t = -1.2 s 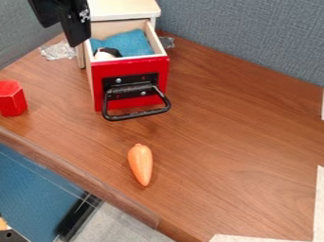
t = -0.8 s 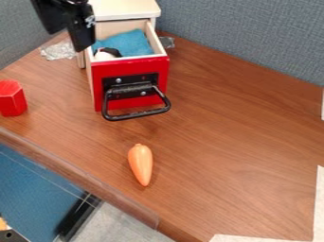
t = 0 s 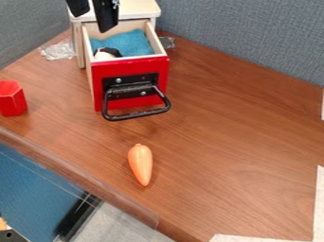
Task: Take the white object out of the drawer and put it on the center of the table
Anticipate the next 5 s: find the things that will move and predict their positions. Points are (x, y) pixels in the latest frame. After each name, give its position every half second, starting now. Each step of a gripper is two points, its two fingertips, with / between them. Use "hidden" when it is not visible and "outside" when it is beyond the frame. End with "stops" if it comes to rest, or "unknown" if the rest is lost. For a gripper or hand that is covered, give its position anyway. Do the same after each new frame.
white egg-shaped toy with black end: (107, 60) (107, 60) (107, 60) (107, 60) (107, 60) (107, 62) (107, 63) (107, 64) (113, 50) (118, 40) (134, 46)
black robot gripper: (80, 15)/(107, 31) (88, 20)/(114, 35) (99, 27)/(125, 41) (104, 33)/(129, 48) (105, 39)/(127, 55) (106, 46)/(122, 59) (107, 53)/(117, 63) (107, 55)/(114, 62) (115, 40)/(120, 45) (120, 28)/(126, 34) (137, 32)/(143, 38)

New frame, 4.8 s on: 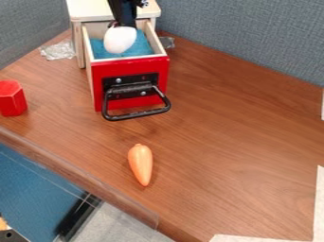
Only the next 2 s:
white egg-shaped toy with black end: (120, 38) (156, 57) (195, 86) (216, 103) (229, 112)
black robot gripper: (123, 24)/(129, 30) (159, 43)/(165, 49) (200, 72)/(206, 78) (221, 89)/(227, 95) (234, 100)/(239, 105)

